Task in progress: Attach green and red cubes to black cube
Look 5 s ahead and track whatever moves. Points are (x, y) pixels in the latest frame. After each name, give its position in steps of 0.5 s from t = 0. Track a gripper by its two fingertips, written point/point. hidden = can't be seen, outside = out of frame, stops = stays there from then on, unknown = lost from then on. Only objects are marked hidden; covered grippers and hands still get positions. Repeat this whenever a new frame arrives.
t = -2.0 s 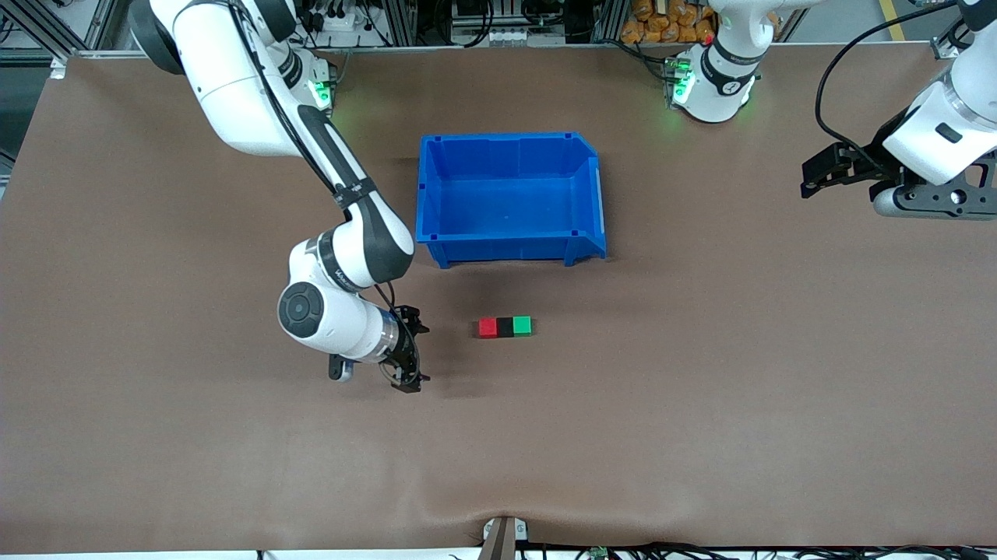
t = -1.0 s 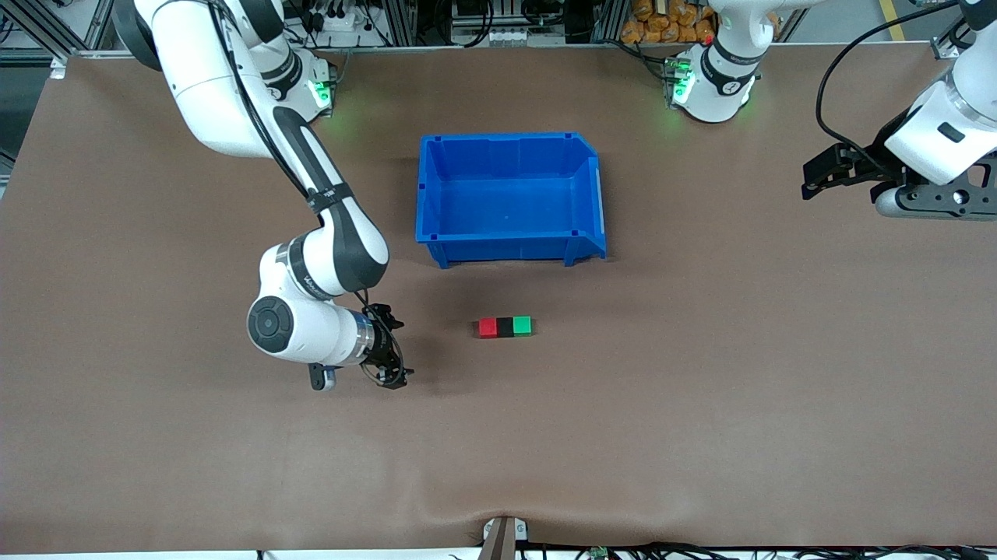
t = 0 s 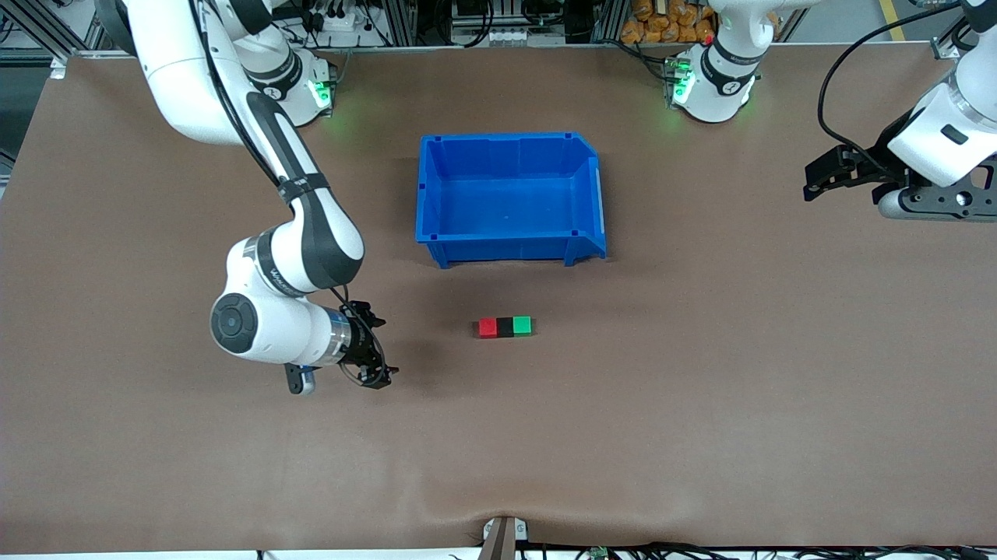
left gripper: (385, 322)/(397, 370) (362, 322)/(380, 368) (339, 322)/(363, 366) (321, 322)/(347, 362) (305, 320)/(335, 358) (291, 318)/(324, 354) (279, 315)/(313, 350) (268, 316)/(304, 348) (248, 319)/(286, 348) (226, 322)/(267, 344) (202, 319)/(243, 339)

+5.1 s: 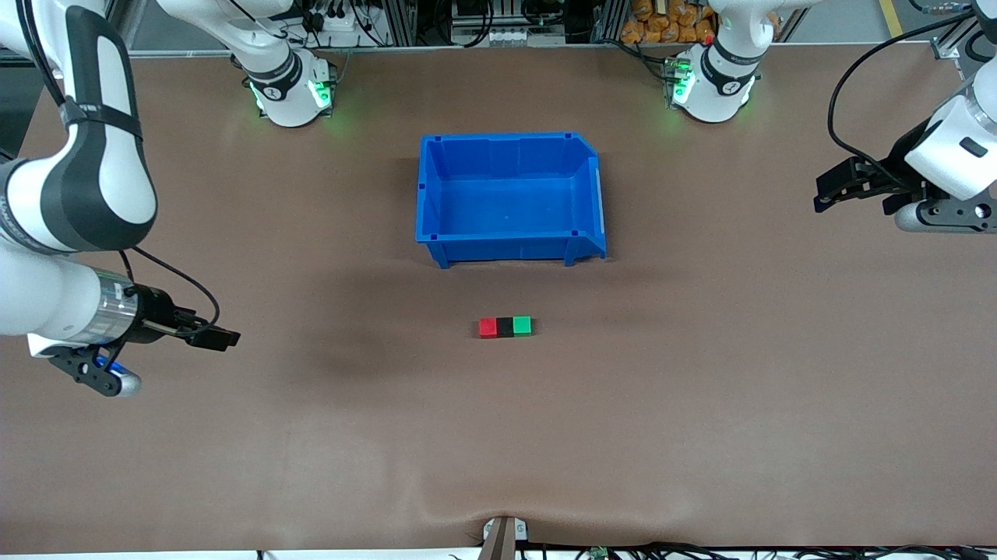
left gripper: (196, 319)/(238, 338) (173, 313)/(216, 327) (140, 300)/(188, 308) (118, 289)/(170, 294) (94, 273)/(155, 278) (74, 256)/(141, 258) (60, 237)/(129, 237) (48, 217)/(120, 217) (45, 200)/(116, 199) (36, 191)/(108, 188) (36, 191)/(109, 187)

